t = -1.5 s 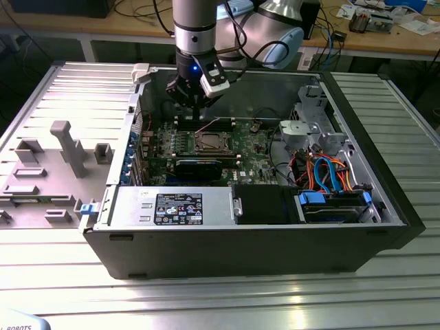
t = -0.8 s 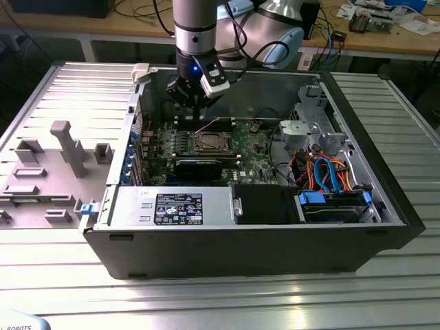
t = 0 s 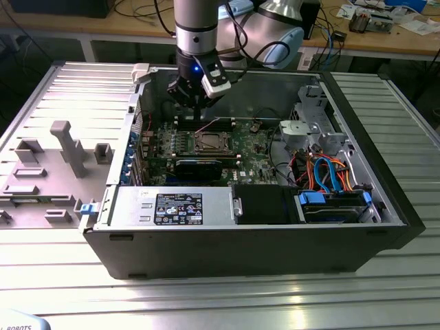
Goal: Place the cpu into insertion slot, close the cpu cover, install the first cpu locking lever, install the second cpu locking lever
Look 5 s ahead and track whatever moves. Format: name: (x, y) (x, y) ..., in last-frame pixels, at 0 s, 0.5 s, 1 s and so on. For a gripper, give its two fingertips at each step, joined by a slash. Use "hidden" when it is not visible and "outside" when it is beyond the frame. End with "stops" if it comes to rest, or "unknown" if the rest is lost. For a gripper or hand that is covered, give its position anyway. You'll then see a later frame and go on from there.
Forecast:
gripper: (198, 119)/(198, 119) (199, 120)/(198, 120) (200, 121)/(199, 121) (201, 121)/(200, 121) (202, 122)/(202, 122) (203, 123)/(203, 123) (205, 123)/(204, 123) (206, 124)/(206, 124) (207, 124)/(207, 124) stops

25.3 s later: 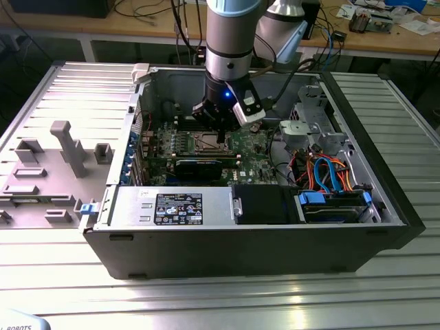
gripper: (222, 140)/(221, 140) (222, 140)/(221, 140) (222, 140)/(221, 140) (220, 141)/(220, 141) (217, 141)/(217, 141) (216, 141)/(216, 141) (213, 143)/(213, 143) (209, 145)/(209, 145) stops

